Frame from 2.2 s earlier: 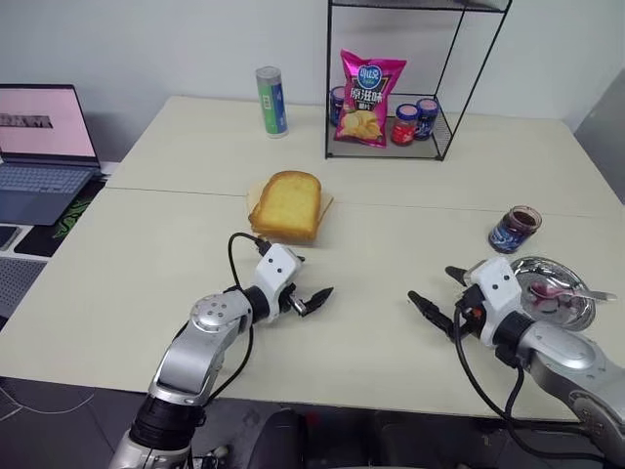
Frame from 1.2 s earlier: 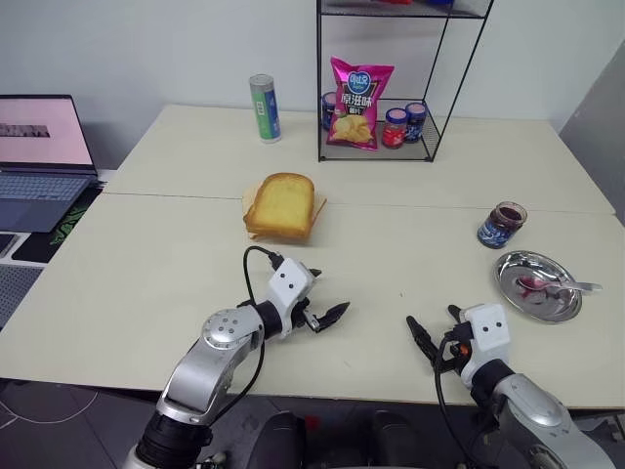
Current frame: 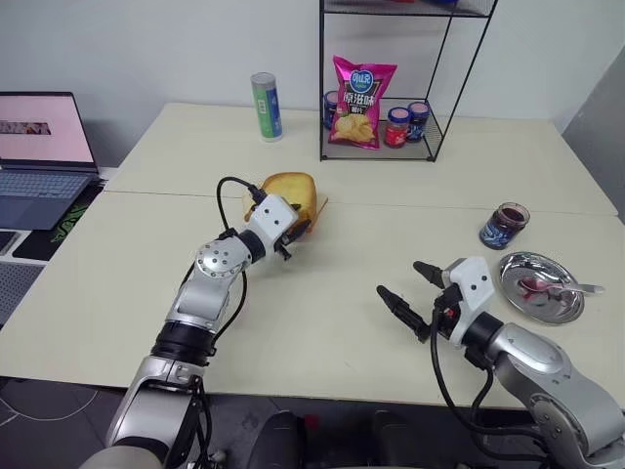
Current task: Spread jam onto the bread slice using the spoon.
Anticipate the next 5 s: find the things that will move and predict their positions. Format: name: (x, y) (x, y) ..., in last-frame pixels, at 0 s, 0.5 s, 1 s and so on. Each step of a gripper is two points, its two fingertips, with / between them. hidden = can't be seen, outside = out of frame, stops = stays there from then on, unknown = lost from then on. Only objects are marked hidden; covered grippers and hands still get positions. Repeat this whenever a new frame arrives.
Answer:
toasted bread slice: (282, 204) (338, 241) (385, 271) (390, 277) (383, 282) stops
metal spoon: (561, 286) (558, 285) (556, 283) (556, 284) (555, 283) (552, 280) (552, 280) (550, 279) (549, 277) (548, 270) (549, 229)
left gripper: (301, 205)/(311, 220) (349, 253)/(353, 263) (390, 283)/(389, 298) (390, 276)/(386, 311) (392, 262)/(397, 309) (419, 243)/(436, 291) (418, 234)/(438, 281) (417, 232)/(439, 278) (418, 232)/(440, 278) (412, 232)/(436, 277) (405, 226)/(430, 269)
right gripper: (377, 286)/(413, 263) (392, 289)/(430, 269) (411, 294)/(452, 278) (436, 304)/(481, 292) (519, 304)/(554, 298) (614, 289)/(623, 287) (581, 270)/(592, 278) (572, 265)/(581, 276) (572, 265)/(577, 275) (575, 251)/(577, 262) (578, 198)/(577, 212)

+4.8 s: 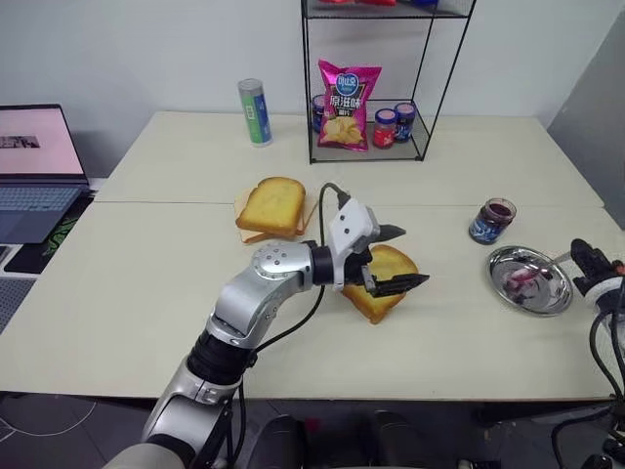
metal spoon: (547, 266) (552, 173) (542, 179) (527, 197) (526, 200) (529, 203) (535, 199) stops
left gripper: (406, 232)/(430, 277) (404, 217)/(431, 257) (409, 211)/(436, 253) stops
right gripper: (573, 241)/(574, 253) (584, 134)/(581, 149) (559, 147)/(558, 162) (539, 167)/(541, 182) (545, 171)/(542, 185) (554, 173)/(548, 188) (563, 172)/(558, 185) (562, 177)/(557, 189) (565, 182)/(558, 193) (568, 183)/(560, 196) (571, 183)/(561, 196)

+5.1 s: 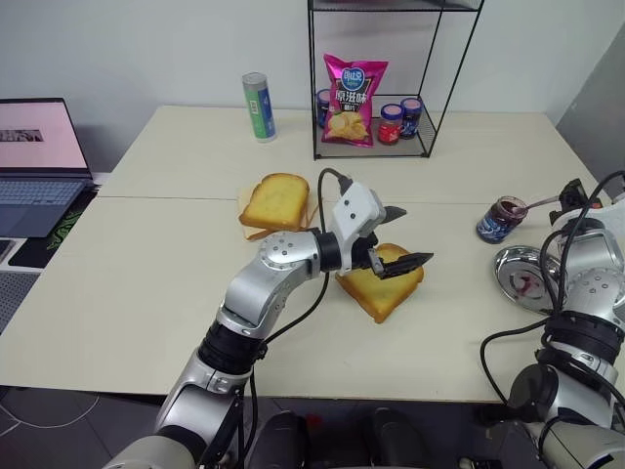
metal spoon: (536, 204) (534, 203) (536, 201) (541, 197) (545, 193) (553, 185) (473, 164) (414, 224) (394, 257) (393, 260) (394, 264)
left gripper: (407, 211)/(435, 253) (407, 211)/(435, 253) (407, 211)/(435, 253) (408, 211)/(435, 254) (409, 212)/(435, 255) (410, 194)/(437, 238) (352, 222)/(372, 267) (315, 251)/(341, 289) (318, 267)/(343, 306) (323, 267)/(348, 308) (326, 265)/(350, 306)
right gripper: (571, 183)/(561, 196) (569, 181)/(560, 194) (574, 179)/(563, 193) (582, 178)/(571, 191) (588, 179)/(579, 190) (601, 173)/(592, 184) (516, 136)/(509, 150) (442, 190)/(439, 203) (398, 218)/(404, 233) (402, 224)/(406, 238) (411, 229)/(413, 242)

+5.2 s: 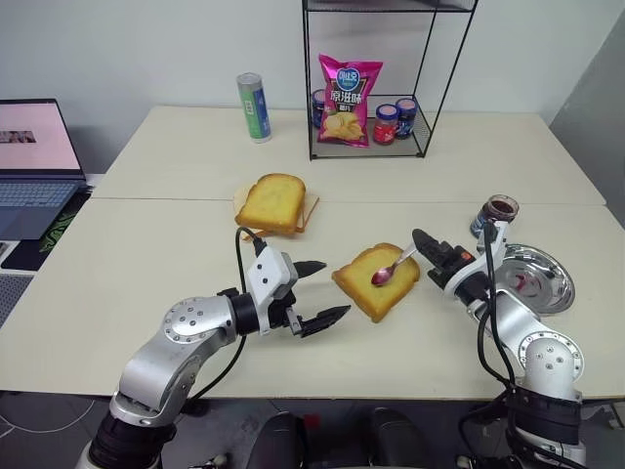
metal spoon: (394, 265) (397, 264) (402, 254) (396, 257) (402, 263) (408, 258) (454, 248) (536, 260) (569, 273) (562, 277) (551, 280)
left gripper: (327, 264)/(352, 306) (328, 262)/(353, 303) (332, 259)/(356, 301) (336, 258)/(359, 300) (338, 259)/(361, 302) (339, 258)/(361, 302) (366, 246)/(382, 294) (421, 246)/(430, 298) (449, 251)/(457, 304) stops
right gripper: (414, 231)/(416, 244) (416, 229)/(417, 243) (422, 220)/(423, 234) (416, 223)/(417, 237) (422, 229)/(423, 243) (430, 222)/(432, 237) (484, 211)/(483, 227) (576, 228)/(570, 244) (609, 245)/(601, 260) (598, 253)/(590, 269) (587, 256)/(580, 277)

